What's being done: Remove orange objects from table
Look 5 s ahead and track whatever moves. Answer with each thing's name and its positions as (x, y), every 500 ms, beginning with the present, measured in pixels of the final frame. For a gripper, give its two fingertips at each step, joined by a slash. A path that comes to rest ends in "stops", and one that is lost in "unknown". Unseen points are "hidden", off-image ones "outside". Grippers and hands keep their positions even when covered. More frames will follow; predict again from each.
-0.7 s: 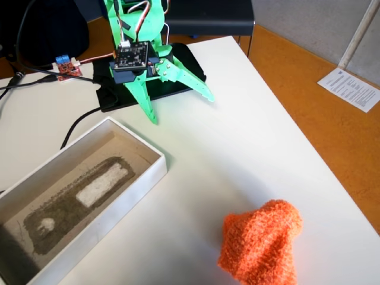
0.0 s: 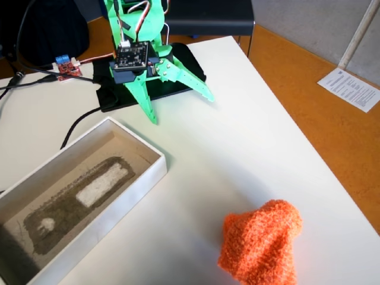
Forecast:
fuzzy orange sock: (261, 246) (261, 246) (261, 246) (261, 246) (261, 246) (261, 246) (260, 247) (252, 252) (250, 218) (151, 145) (15, 93)
green gripper: (156, 124)/(214, 101) (156, 124)/(214, 101) (156, 124)/(214, 101) (168, 140)/(232, 109) (198, 179)/(277, 128) (221, 229)/(304, 165) (230, 272)/(295, 216) (226, 274)/(262, 252) (219, 221)/(249, 216) (123, 138)/(144, 133) (0, 87)/(0, 83)

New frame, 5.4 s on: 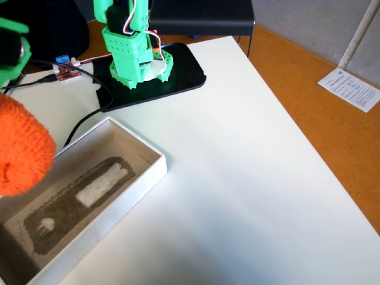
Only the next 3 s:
fuzzy orange sock: (3, 142) (6, 145) (72, 123) (327, 36) hidden hidden hidden
green gripper: (0, 140)/(0, 142) (0, 142)/(0, 144) (62, 119)/(67, 115) (310, 23)/(335, 0) outside outside (148, 128)/(212, 98)

